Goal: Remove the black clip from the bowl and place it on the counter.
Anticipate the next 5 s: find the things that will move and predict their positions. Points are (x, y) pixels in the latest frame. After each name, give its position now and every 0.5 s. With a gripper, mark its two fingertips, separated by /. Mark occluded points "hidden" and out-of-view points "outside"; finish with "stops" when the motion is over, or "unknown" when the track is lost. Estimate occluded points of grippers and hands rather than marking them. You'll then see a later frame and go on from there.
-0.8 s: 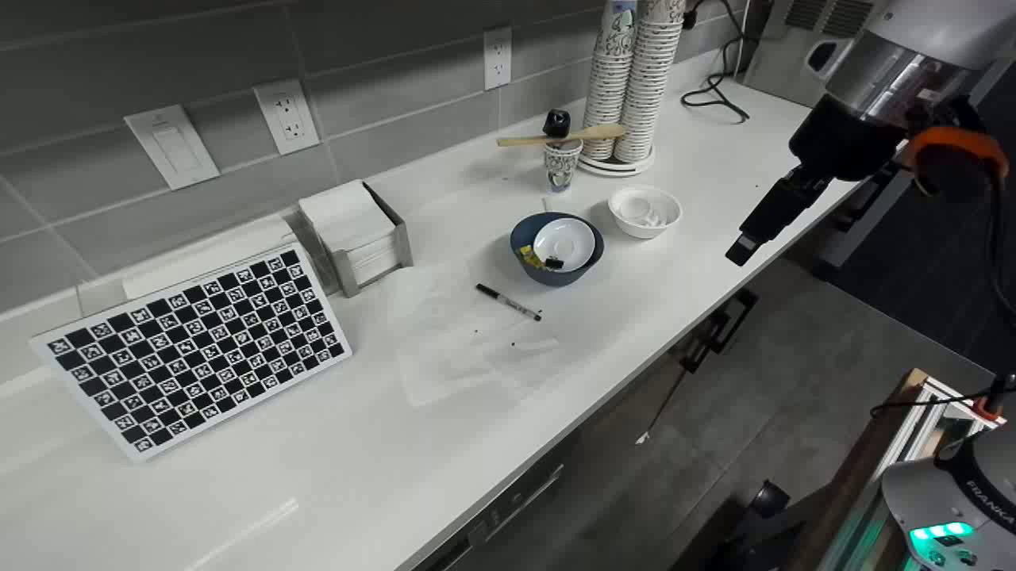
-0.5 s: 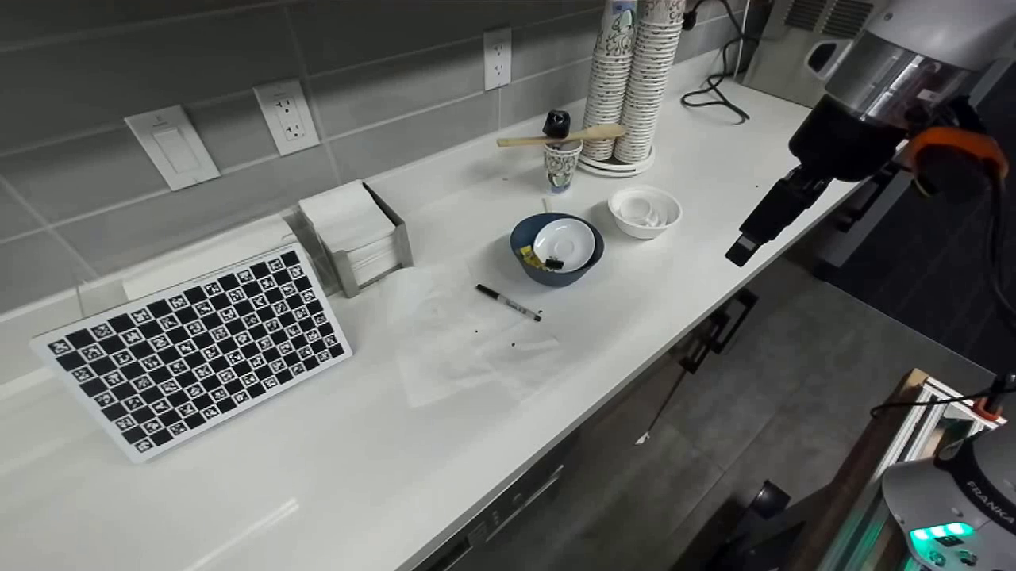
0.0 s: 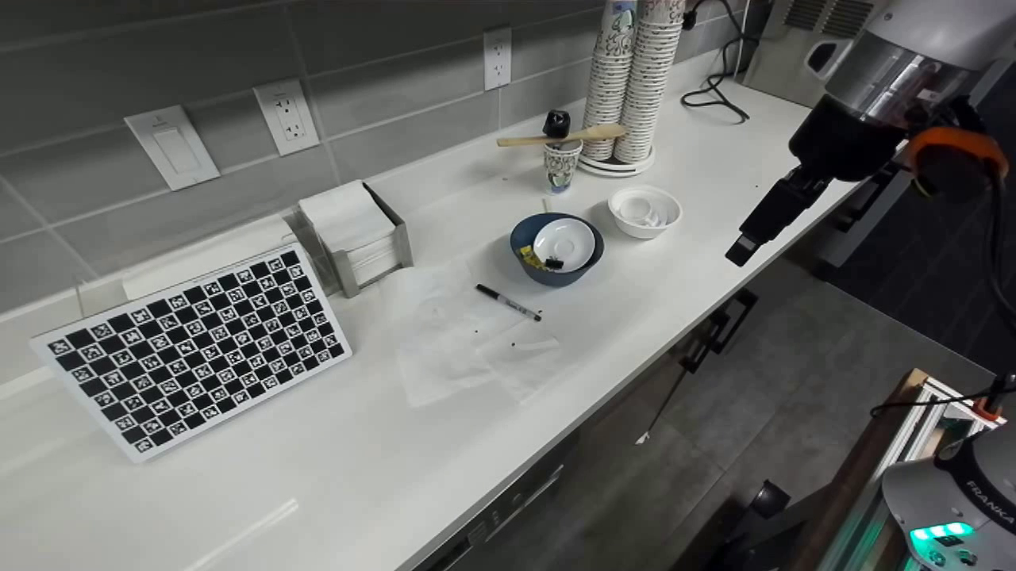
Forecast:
gripper: (765, 233)/(735, 256) (765, 233)/(735, 256) (765, 233)/(735, 256) (765, 231)/(736, 255) (787, 150)/(757, 177) (726, 118)/(705, 146) (711, 124)/(692, 152) (619, 180)/(603, 215) (584, 208)/(572, 243) (560, 234)/(553, 256) (556, 243)/(551, 260)

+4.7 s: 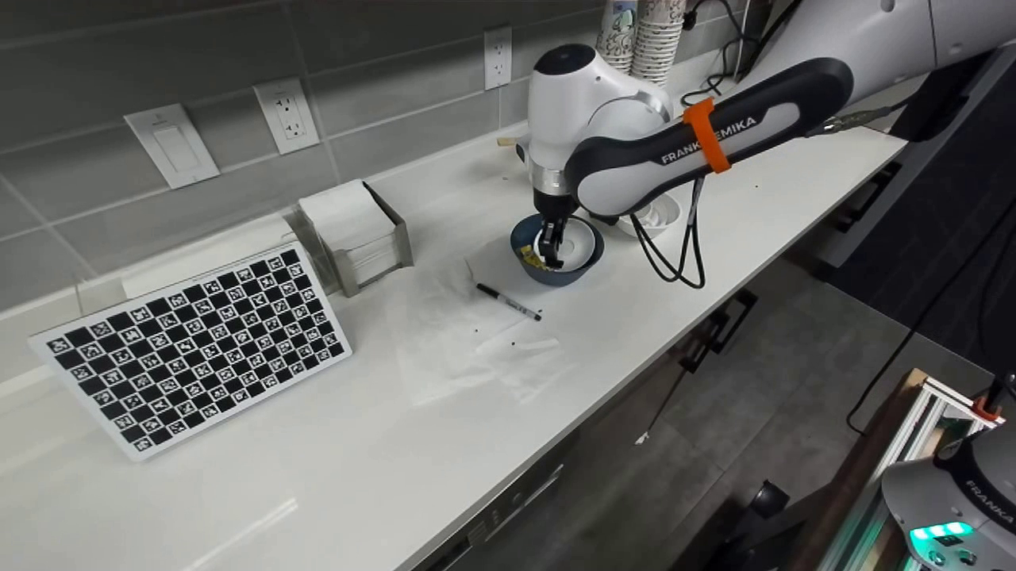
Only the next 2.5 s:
black binder clip: (552, 262) (548, 247) (544, 233) (534, 236) (512, 271) (490, 307)
gripper: (557, 241)/(551, 259) (555, 248)/(550, 262) (551, 252)/(551, 253) (532, 208)/(532, 209) (486, 241)/(486, 242) (484, 279)/(487, 286)

